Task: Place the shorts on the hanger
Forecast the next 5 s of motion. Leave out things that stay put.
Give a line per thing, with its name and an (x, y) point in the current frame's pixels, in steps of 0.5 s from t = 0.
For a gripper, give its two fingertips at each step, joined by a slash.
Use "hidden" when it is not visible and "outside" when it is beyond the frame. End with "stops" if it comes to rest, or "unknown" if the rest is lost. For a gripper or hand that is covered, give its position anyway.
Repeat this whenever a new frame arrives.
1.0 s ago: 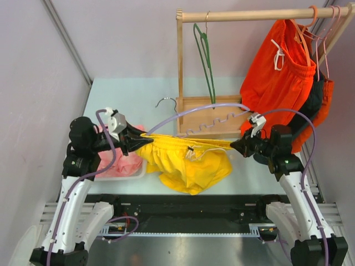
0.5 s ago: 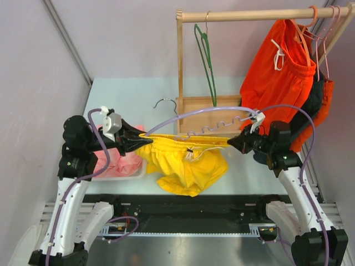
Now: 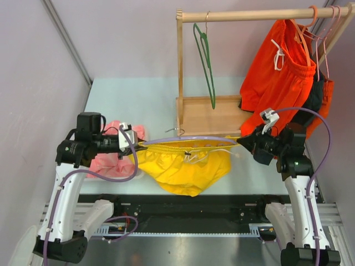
yellow shorts: (185, 163) (185, 164) (187, 165) (188, 165) (193, 165) (198, 166) (205, 167) (219, 164) (235, 134) (247, 106) (246, 97)
purple hanger: (186, 141) (186, 142) (189, 142) (191, 142) (199, 143) (206, 143) (216, 145) (239, 139) (263, 95) (279, 58) (274, 49)
robot's left gripper: (146, 144)/(147, 146) (145, 143)/(145, 146) (153, 142)/(154, 144) (156, 141)/(157, 144) (163, 142)/(163, 145) (164, 124)/(167, 142) (175, 132)/(176, 138) (172, 120)/(175, 142) (171, 118)/(175, 141) (165, 116)/(172, 137) (160, 119)/(168, 138)
robot's right gripper: (239, 139)/(239, 139) (240, 139)/(240, 139) (235, 134)/(235, 134) (228, 136)/(238, 125) (207, 144)/(209, 137) (214, 141)/(215, 139) (225, 144)/(226, 142) (247, 141)/(248, 140) (269, 106)/(270, 106) (286, 62)/(287, 61) (279, 45)/(281, 45)

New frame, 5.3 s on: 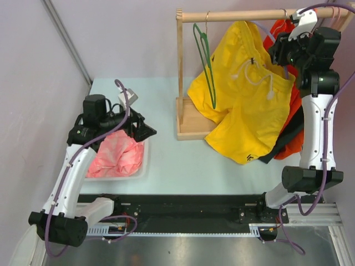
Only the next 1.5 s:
robot's left gripper: (145, 119)/(156, 131) (130, 116)/(144, 123) (121, 112)/(137, 118) (116, 134)/(133, 140)
robot's right gripper: (270, 49)/(280, 46) (273, 62)/(300, 56) (243, 111)/(263, 100) (226, 148)/(240, 134)

